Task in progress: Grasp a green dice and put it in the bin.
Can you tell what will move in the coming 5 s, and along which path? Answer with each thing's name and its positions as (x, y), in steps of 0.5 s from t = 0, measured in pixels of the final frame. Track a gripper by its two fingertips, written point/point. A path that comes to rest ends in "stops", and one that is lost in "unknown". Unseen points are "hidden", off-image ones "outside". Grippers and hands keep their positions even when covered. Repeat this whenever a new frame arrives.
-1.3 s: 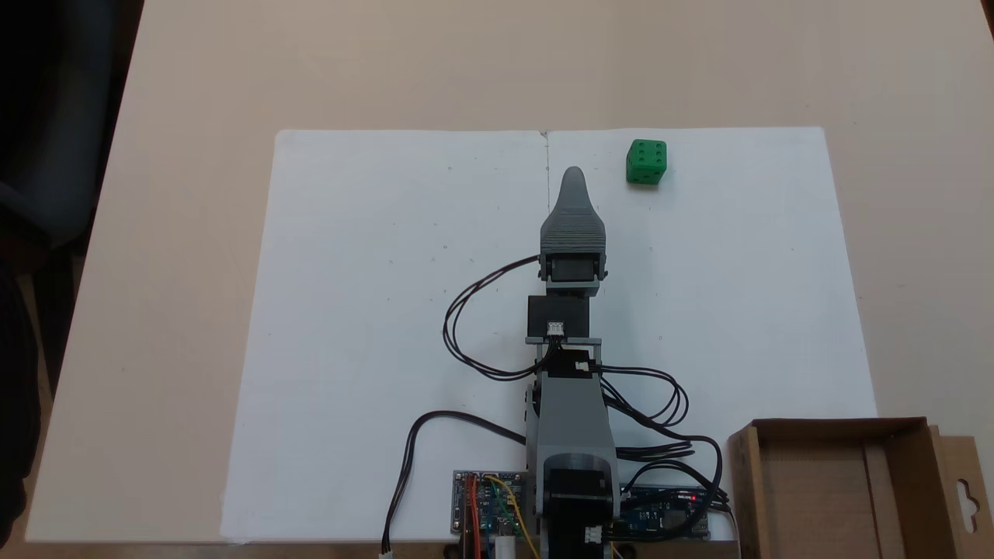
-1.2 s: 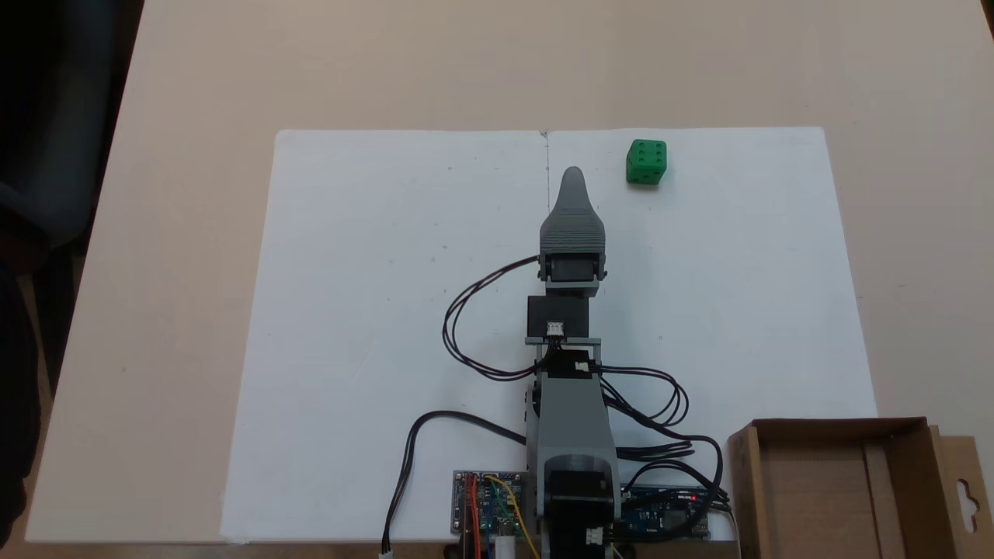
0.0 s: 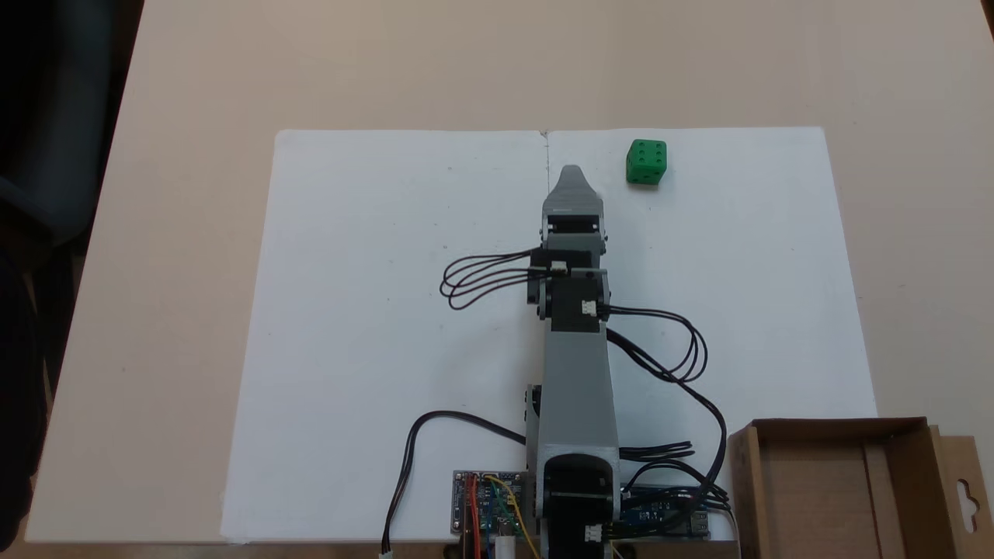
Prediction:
gripper: (573, 114)/(565, 156) (624, 59)/(609, 118) (718, 31)/(691, 89) (719, 51)/(684, 100) (726, 53)/(685, 95) (701, 59)/(665, 100) (688, 71)/(654, 111) (693, 75)/(659, 114) (695, 84)/(663, 119) (685, 100)/(667, 119) (783, 56)/(760, 81)

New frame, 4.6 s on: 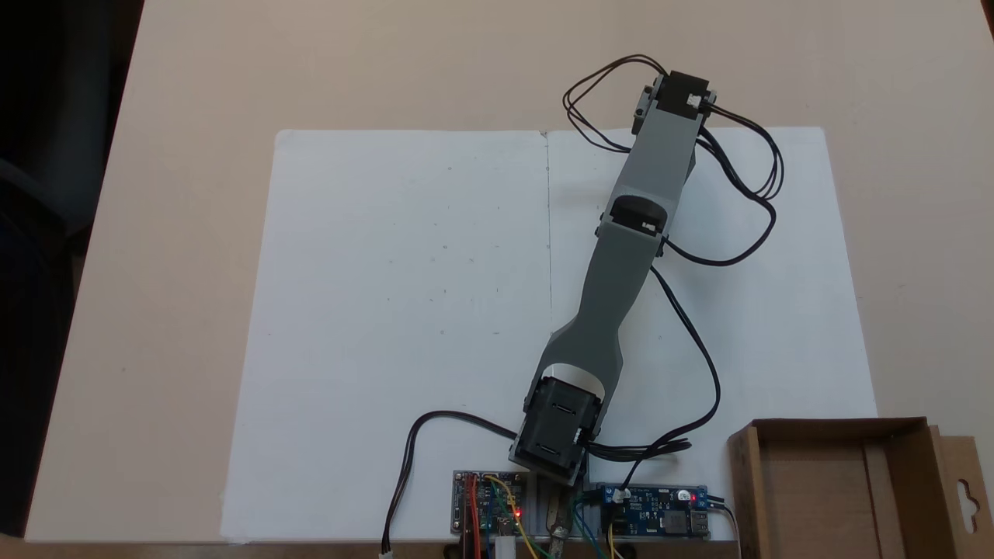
gripper: (687, 99)/(669, 118) (832, 60)/(807, 86) outside outside outside/(985, 521) (982, 521)/(902, 492) outside outside/(973, 98) outside/(663, 58) (571, 124)/(569, 171) (562, 189)/(560, 225)

